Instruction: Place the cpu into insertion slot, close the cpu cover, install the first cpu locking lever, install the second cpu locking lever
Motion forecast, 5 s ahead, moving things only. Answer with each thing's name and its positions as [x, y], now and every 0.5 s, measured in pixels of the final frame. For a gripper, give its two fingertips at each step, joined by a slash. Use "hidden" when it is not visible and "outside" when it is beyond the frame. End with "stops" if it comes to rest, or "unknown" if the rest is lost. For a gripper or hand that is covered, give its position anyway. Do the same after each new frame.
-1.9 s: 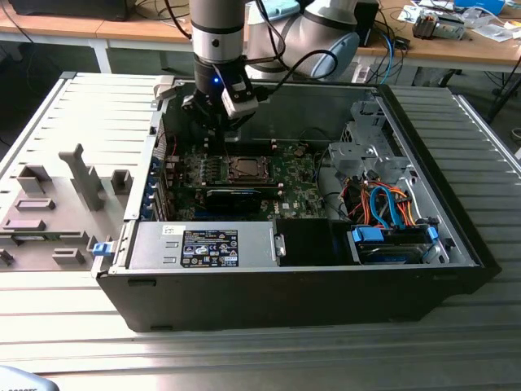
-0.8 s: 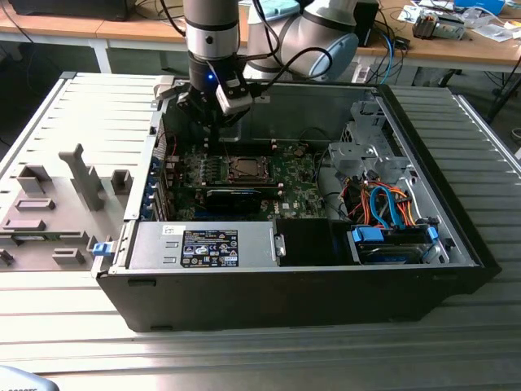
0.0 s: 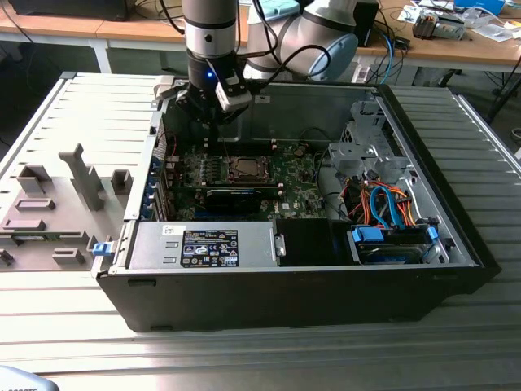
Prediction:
metal CPU locking lever: [224, 144] [224, 144] [224, 144] [224, 144] [225, 144] [227, 144] [228, 144] [229, 143] [235, 145] [241, 147] [243, 147]
gripper: [214, 140]/[214, 140] [214, 139]/[214, 139] [215, 137]/[214, 137] [216, 137]/[216, 137] [218, 137]/[218, 137] [220, 137]/[220, 137] [221, 137]/[221, 137] [224, 137]/[224, 137] stops

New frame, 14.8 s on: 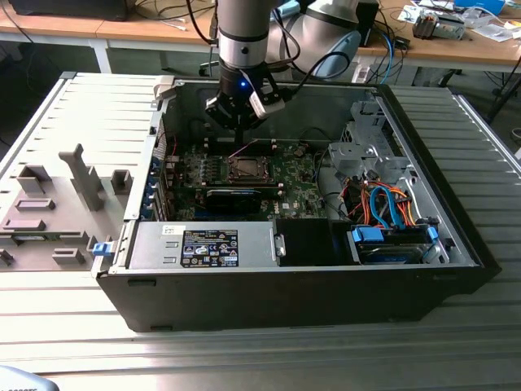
gripper: [239, 144]/[238, 144] [239, 145]/[238, 145] [239, 146]/[238, 146] [239, 146]/[238, 146] [239, 147]/[238, 147] [238, 148]/[238, 148] [238, 148]/[238, 148] [238, 148]/[238, 148] [238, 150]/[238, 150] [240, 153]/[240, 153] [244, 154]/[244, 154]

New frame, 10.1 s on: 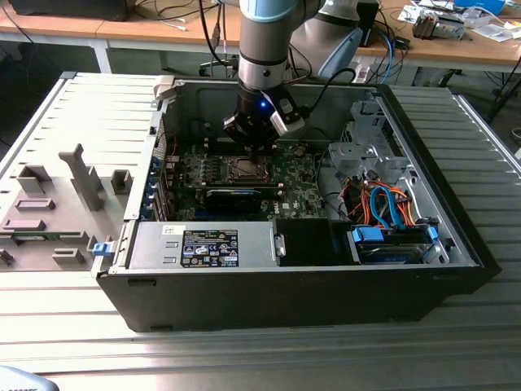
gripper: [254, 159]/[253, 159] [254, 159]/[253, 159] [254, 158]/[253, 158] [254, 157]/[254, 157] [254, 156]/[254, 156] [254, 154]/[254, 154] [254, 152]/[254, 152] [255, 149]/[254, 149] stops

